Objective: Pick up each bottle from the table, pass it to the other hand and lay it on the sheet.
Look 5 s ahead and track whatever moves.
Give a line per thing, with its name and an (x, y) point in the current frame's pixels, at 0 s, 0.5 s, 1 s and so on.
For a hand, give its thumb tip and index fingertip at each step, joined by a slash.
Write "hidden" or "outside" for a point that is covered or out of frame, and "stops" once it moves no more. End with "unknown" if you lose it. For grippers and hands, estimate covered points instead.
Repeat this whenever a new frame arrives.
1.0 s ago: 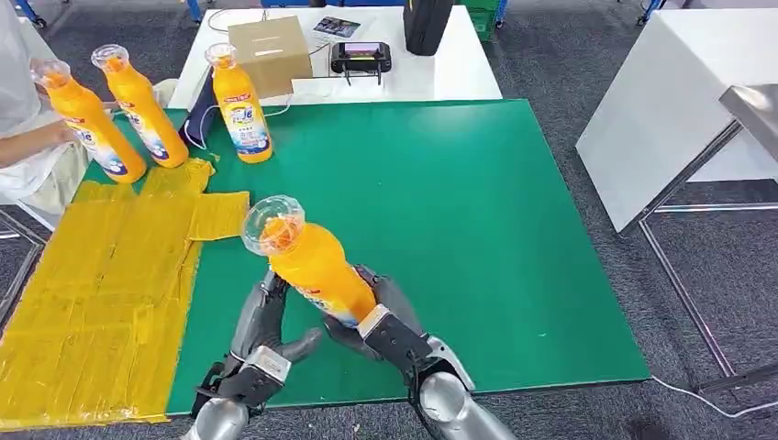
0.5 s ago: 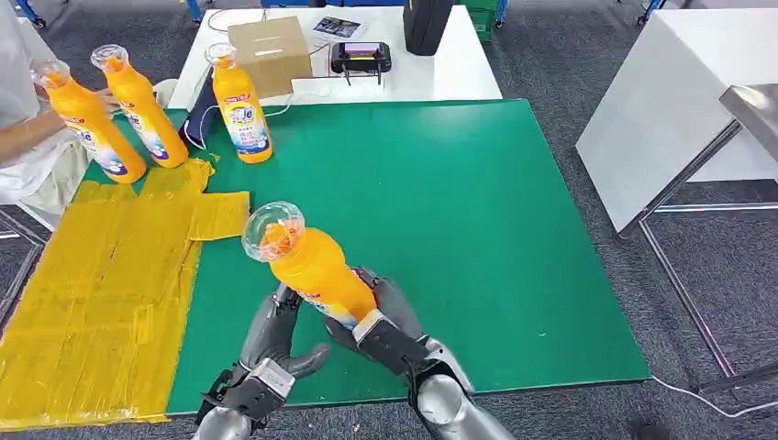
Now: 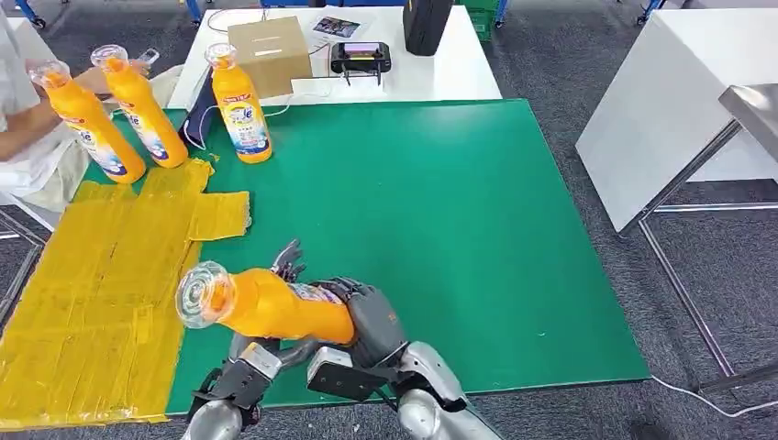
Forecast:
orange bottle with clear cap: (267, 306) (263, 309) (263, 310) (272, 322) (280, 321) (252, 300) (215, 275) (178, 250) (168, 248) (165, 251) (163, 253)
left robot hand: (312, 343)/(297, 242) (302, 339)/(284, 244) (296, 336)/(278, 245) (303, 345)/(287, 282) (313, 347)/(289, 284) (283, 323)/(260, 265) (243, 294)/(222, 245) (203, 265)/(185, 224) (197, 254)/(177, 208) (201, 248)/(177, 192) (204, 243)/(176, 180)
right robot hand: (304, 338)/(309, 286) (300, 342)/(303, 290) (300, 344)/(301, 293) (303, 355)/(305, 306) (330, 357)/(360, 275) (359, 346)/(404, 247) (388, 333)/(442, 223) (416, 319)/(481, 199) (437, 321)/(482, 196) (455, 326)/(473, 198) (470, 331)/(466, 199)
person's left hand: (136, 66)/(148, 68) (178, 69)/(190, 62) (197, 65)/(208, 53) (198, 64)/(208, 54) outside outside outside outside outside outside outside
person's right hand: (112, 70)/(124, 75) (91, 75)/(101, 84) (84, 69)/(95, 80) (84, 74)/(94, 85) (97, 76)/(110, 85) (92, 110)/(102, 119) (80, 151)/(87, 162) (68, 192)/(72, 204) (79, 212)/(78, 227) (96, 227)/(88, 246) (109, 238)/(96, 260)

